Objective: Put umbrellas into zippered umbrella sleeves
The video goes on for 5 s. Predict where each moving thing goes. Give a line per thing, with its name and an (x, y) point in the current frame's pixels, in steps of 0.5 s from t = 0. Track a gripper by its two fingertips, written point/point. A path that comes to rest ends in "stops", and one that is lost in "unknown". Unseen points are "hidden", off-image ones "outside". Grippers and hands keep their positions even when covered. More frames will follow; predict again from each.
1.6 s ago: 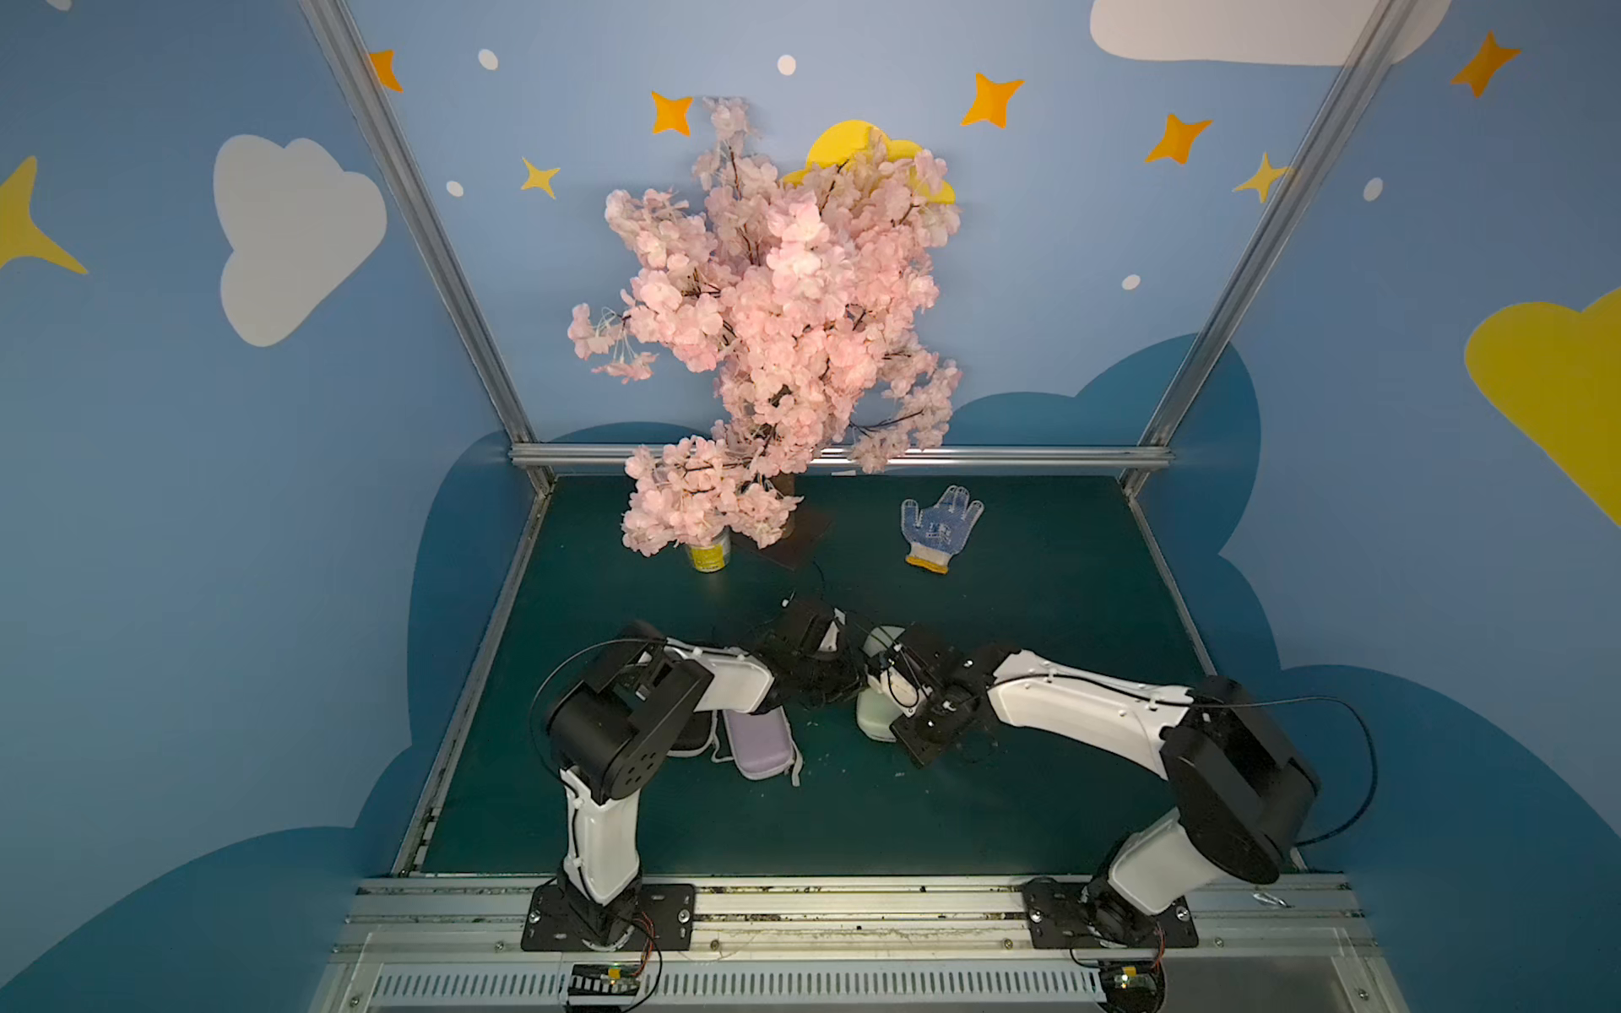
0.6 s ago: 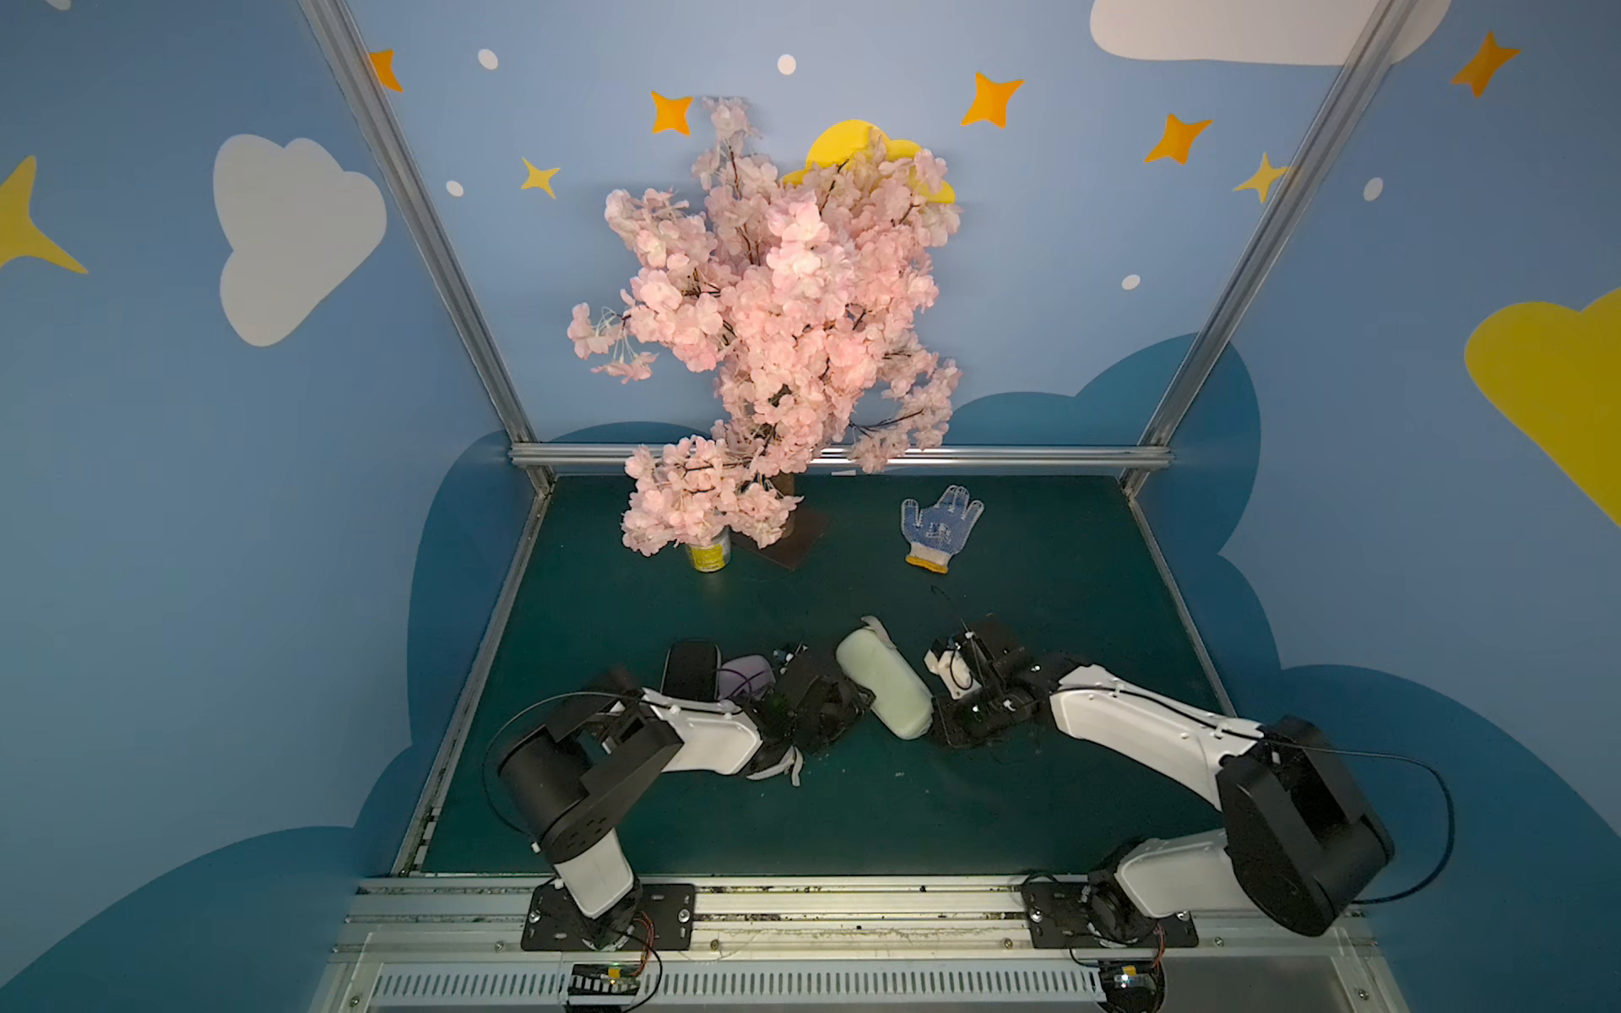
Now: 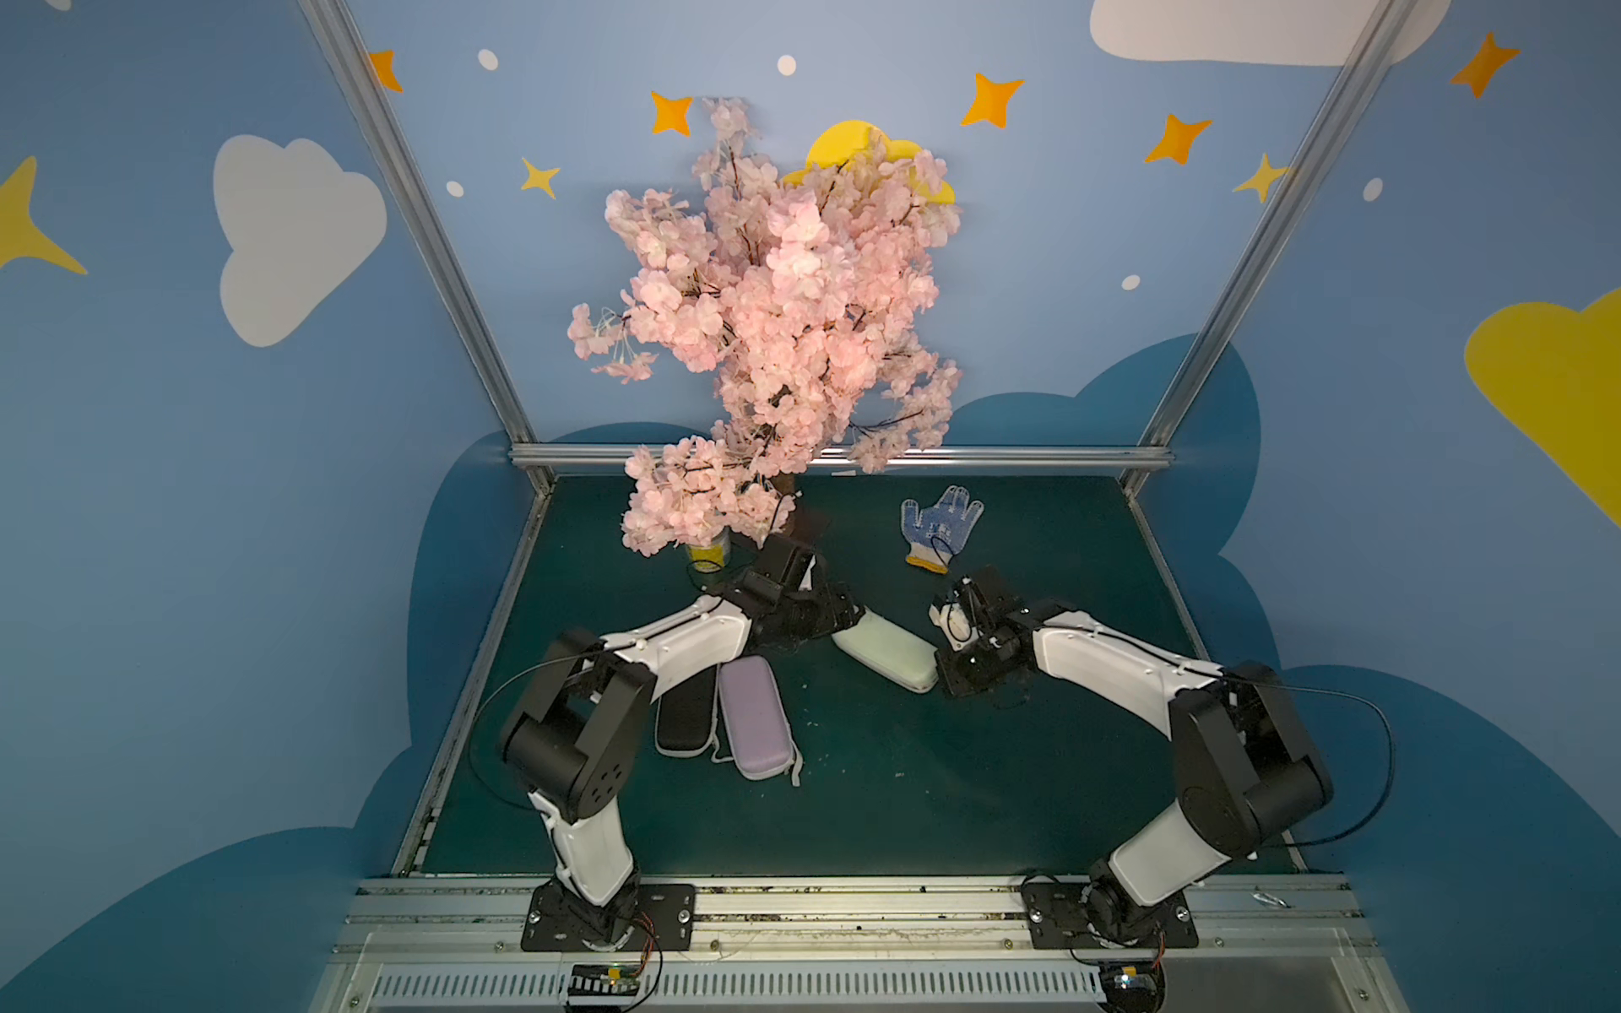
mint green zippered umbrella sleeve: (887, 651) (882, 651) (877, 651) (871, 644) (864, 627) (864, 620) (866, 618) (869, 618) (872, 628) (877, 648) (884, 669)
robot's left gripper: (820, 624)/(862, 609) (838, 635)/(871, 623) (831, 712)/(865, 697) (886, 646)/(904, 641) (879, 654)/(892, 649) (875, 643)/(893, 636) (863, 599)/(888, 594) (872, 608)/(890, 603) (874, 610)/(890, 604) (875, 611)/(890, 605) (898, 666)/(918, 658)
robot's right gripper: (945, 683)/(945, 683) (942, 666)/(942, 666) (936, 642)/(936, 642) (921, 625)/(921, 625) (916, 631)/(916, 631) (919, 644)/(919, 644) (925, 627)/(925, 627) (926, 631)/(926, 631) (914, 651)/(914, 651) (885, 655)/(885, 655) (935, 639)/(935, 639)

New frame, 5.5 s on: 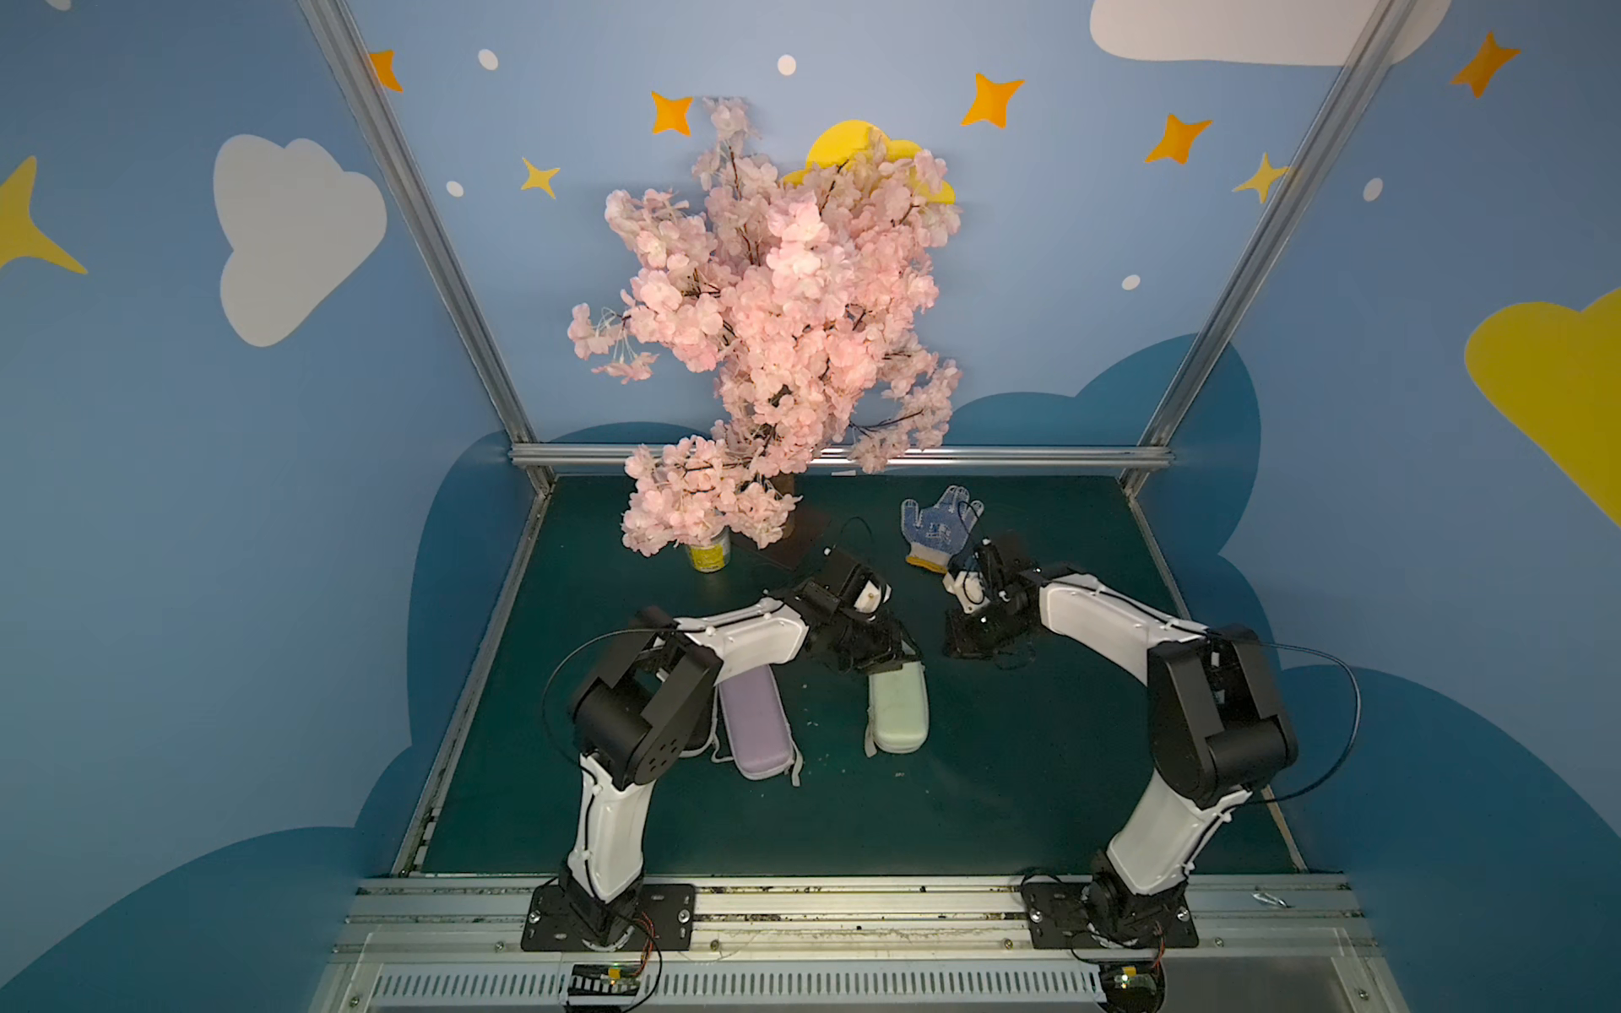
mint green zippered umbrella sleeve: (897, 694) (894, 694) (890, 694) (889, 694) (887, 691) (876, 669) (867, 645) (854, 642) (845, 643) (842, 637) (840, 629)
robot's left gripper: (900, 659)/(919, 652) (891, 657)/(907, 652) (868, 662)/(897, 651) (857, 685)/(887, 672) (870, 694)/(883, 681) (863, 682)/(879, 658) (871, 664)/(877, 653) (841, 653)/(846, 643) stops
robot's right gripper: (945, 651)/(948, 651) (934, 683)/(950, 682) (930, 687)/(947, 686) (901, 685)/(921, 699) (890, 684)/(901, 696) (886, 660)/(891, 668) (883, 634)/(893, 652) (909, 648)/(924, 639) (885, 660)/(899, 639) (876, 650)/(886, 628) (873, 643)/(879, 628)

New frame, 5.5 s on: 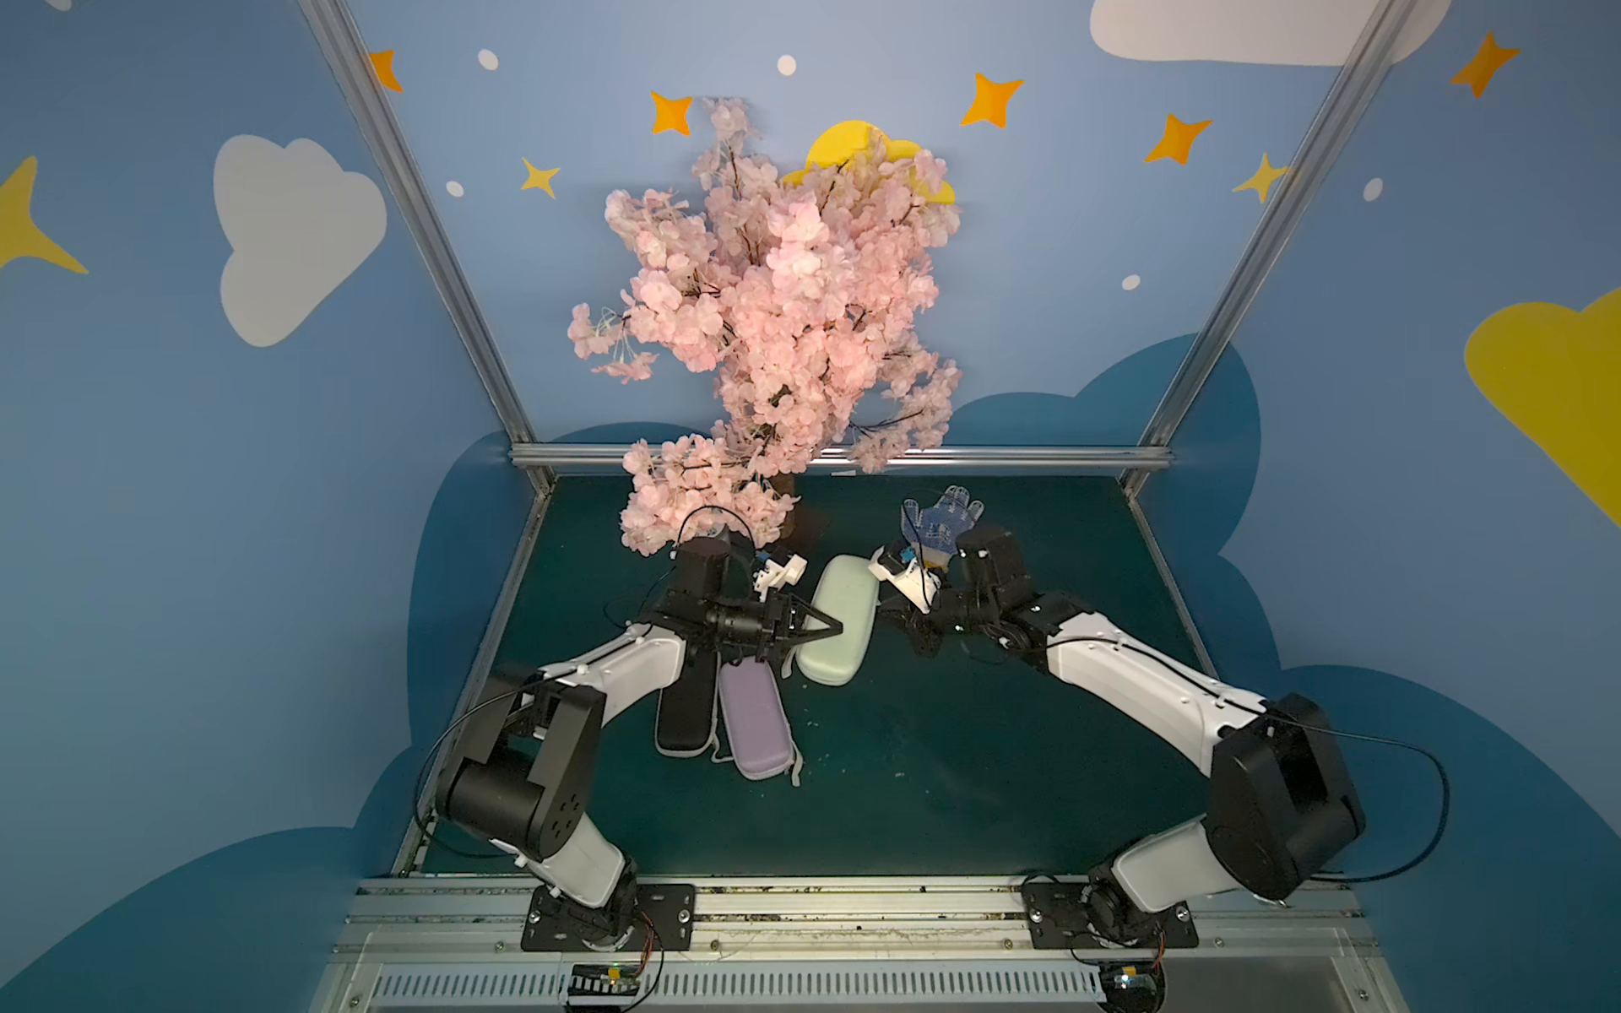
mint green zippered umbrella sleeve: (838, 620) (834, 604) (820, 598) (810, 597) (803, 593) (839, 611) (864, 634) (859, 649) (855, 663) stops
robot's left gripper: (834, 636)/(839, 627) (831, 614)/(837, 604) (818, 614)/(822, 602) (813, 609)/(817, 596) (810, 603)/(815, 591) (810, 612)/(819, 600) (866, 669)/(880, 660) (805, 673)/(841, 658) (737, 643)/(786, 656) (579, 643)/(633, 627) (595, 628)/(657, 617)
robot's right gripper: (872, 612)/(872, 612) (867, 620)/(867, 620) (859, 649)/(859, 649) (828, 666)/(828, 666) (808, 662)/(808, 662) (863, 623)/(882, 608) (917, 644)/(943, 648) (913, 643)/(939, 647) (990, 609)/(1044, 597) (1045, 604)/(1101, 606) (1019, 619)/(1071, 614)

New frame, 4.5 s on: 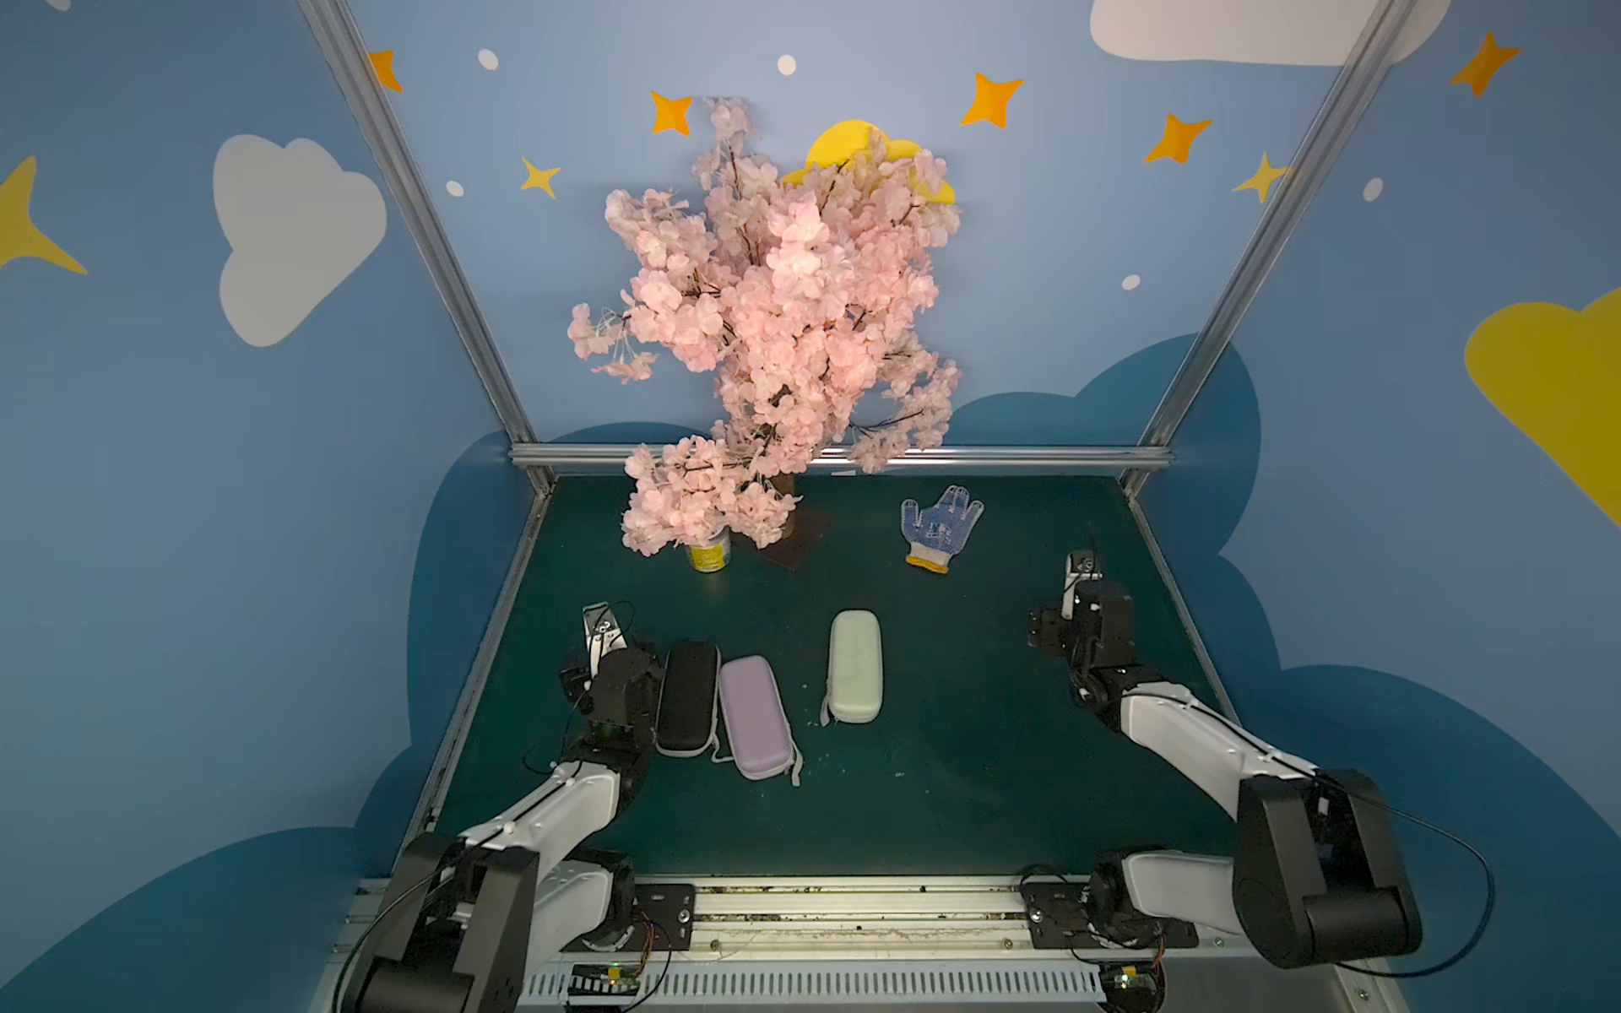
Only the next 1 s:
robot's left gripper: (575, 649)/(629, 633) (596, 624)/(658, 614) (607, 615)/(667, 608)

